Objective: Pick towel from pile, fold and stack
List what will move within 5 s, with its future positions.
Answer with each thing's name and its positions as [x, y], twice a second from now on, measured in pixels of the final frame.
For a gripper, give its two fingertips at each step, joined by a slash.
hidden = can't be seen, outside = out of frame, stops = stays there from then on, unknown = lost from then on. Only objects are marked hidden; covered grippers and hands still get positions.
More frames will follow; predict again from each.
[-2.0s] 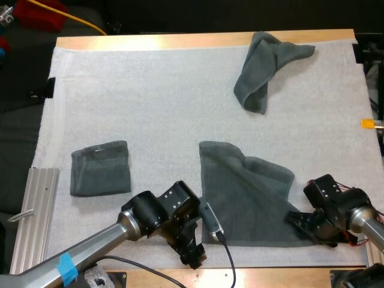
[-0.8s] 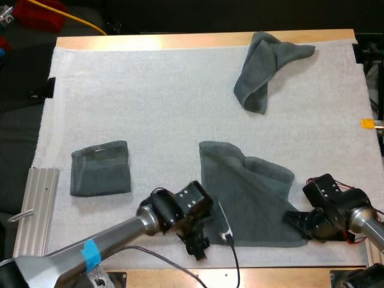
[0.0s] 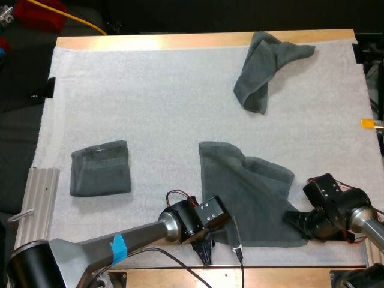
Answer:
dark gray towel: [245, 200] [245, 200] [245, 200] [245, 200] [247, 197] [249, 195] [249, 200] [247, 211] [241, 216] [234, 211] [226, 197]
robot's left gripper: [208, 224]/[215, 239] [213, 228]/[214, 229] [216, 230]/[216, 231] [232, 242]/[232, 243] [224, 234]/[224, 235] [214, 218]/[215, 219] [204, 203]/[204, 204] [186, 203]/[187, 204] [182, 206]/[182, 206] [182, 186]/[183, 186] [186, 156]/[186, 156]
robot's right gripper: [307, 233]/[310, 233] [307, 232]/[309, 232] [306, 232]/[308, 232] [305, 232]/[307, 232] [297, 224]/[299, 224] [299, 199]/[301, 198] [306, 198]/[308, 197] [306, 208]/[308, 207] [297, 223]/[299, 222] [275, 189]/[277, 188] [262, 159]/[264, 159]

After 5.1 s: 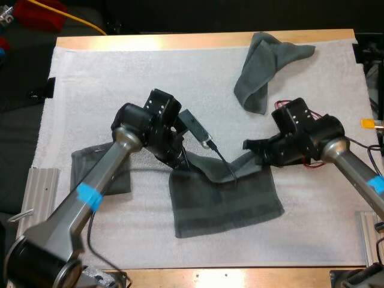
dark gray towel: [224, 194] [222, 185] [220, 179] stops
robot's left gripper: [186, 153]/[186, 154] [173, 147]/[173, 147] [162, 127]/[184, 133] [157, 130]/[181, 135] [139, 146]/[166, 153] [130, 196]/[156, 202] [136, 212]/[160, 217] stops
robot's right gripper: [262, 156]/[264, 156] [256, 132]/[258, 132] [239, 107]/[262, 111] [260, 134]/[287, 122] [281, 164]/[309, 147] [296, 187]/[327, 169] [298, 183]/[328, 178] [281, 195]/[305, 197] [276, 194]/[297, 199] [268, 199]/[288, 203] [265, 194]/[280, 197]

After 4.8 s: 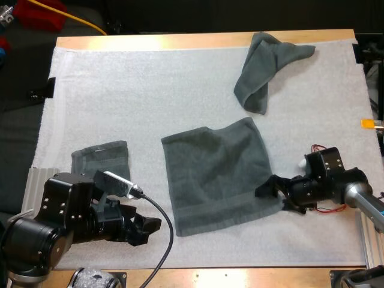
dark gray towel: [220, 178] [220, 178] [220, 178] [220, 178] [220, 178] [221, 179] [222, 183] [223, 191] [223, 200] [223, 191] [223, 183]
robot's left gripper: [136, 212]/[160, 217] [141, 205]/[164, 208] [156, 222]/[175, 216] [164, 229]/[181, 219] [174, 228]/[189, 217] [185, 233]/[200, 224] [191, 231]/[192, 231] [196, 243]/[197, 243] [194, 236]/[194, 236] [186, 202]/[186, 202] [185, 180]/[185, 179]
robot's right gripper: [260, 194]/[281, 198] [274, 196]/[275, 197] [274, 196]/[275, 197] [274, 197]/[275, 197] [274, 197]/[275, 197] [275, 199]/[276, 199] [277, 202]/[277, 202] [273, 211]/[274, 211] [270, 206]/[271, 206] [250, 175]/[250, 176] [255, 159]/[255, 159]

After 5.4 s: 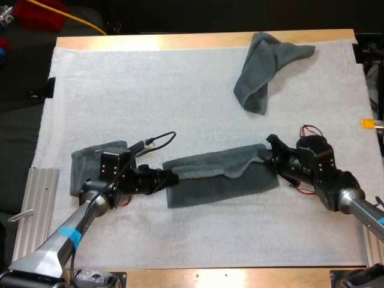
robot's left gripper: [178, 174]/[178, 174] [177, 173]/[180, 170] [184, 165]/[193, 156] [179, 165]/[188, 158] [155, 182]/[170, 177] [144, 192]/[161, 186] [144, 195]/[162, 189] [146, 196]/[163, 190] [148, 190]/[164, 185] [149, 185]/[165, 181] [152, 187]/[167, 183]
robot's right gripper: [265, 152]/[265, 152] [263, 144]/[270, 150] [249, 126]/[261, 132] [250, 138]/[265, 139] [271, 160]/[292, 158] [304, 147]/[332, 140] [297, 145]/[317, 144] [288, 153]/[305, 152] [280, 157]/[295, 156] [260, 161]/[275, 158] [256, 166]/[266, 166]

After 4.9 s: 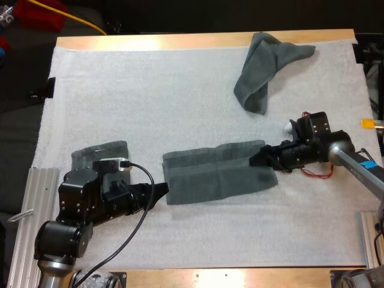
dark gray towel: [220, 172] [249, 175] [277, 178] [281, 180] [269, 181] [264, 181] stops
robot's left gripper: [151, 186]/[166, 182] [155, 189]/[170, 185] [155, 189]/[170, 185] [156, 189]/[170, 185] [156, 190]/[170, 185] [156, 190]/[170, 186] [156, 190]/[170, 186] [156, 190]/[170, 186] [156, 190]/[170, 186] [158, 190]/[173, 186] [190, 182]/[207, 179]
robot's right gripper: [254, 164]/[268, 162] [273, 171]/[273, 171] [322, 174]/[322, 174] [315, 177]/[316, 177] [263, 179]/[263, 179] [252, 183]/[254, 183] [226, 184]/[245, 182] [227, 173]/[246, 168] [254, 165]/[278, 155] [285, 175]/[313, 164] [287, 179]/[314, 167]

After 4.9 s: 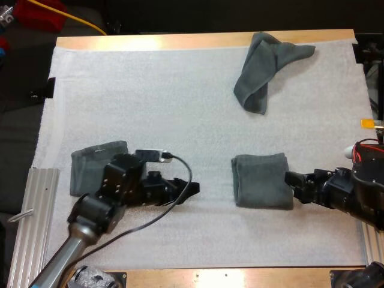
dark gray towel: [263, 181] [263, 181] [263, 181] [263, 181] [266, 181] [264, 181] [258, 182] [202, 158] [158, 146] [136, 152] [113, 159]
robot's left gripper: [185, 184]/[201, 181] [215, 190]/[233, 184] [225, 183]/[243, 174] [238, 190]/[258, 180] [254, 194]/[273, 181] [262, 190]/[267, 186] [259, 184]/[260, 183] [205, 157]/[206, 157] [146, 145]/[147, 145] [116, 161]/[117, 161] [92, 163]/[94, 162]
robot's right gripper: [288, 178]/[315, 167] [283, 183]/[309, 170] stops

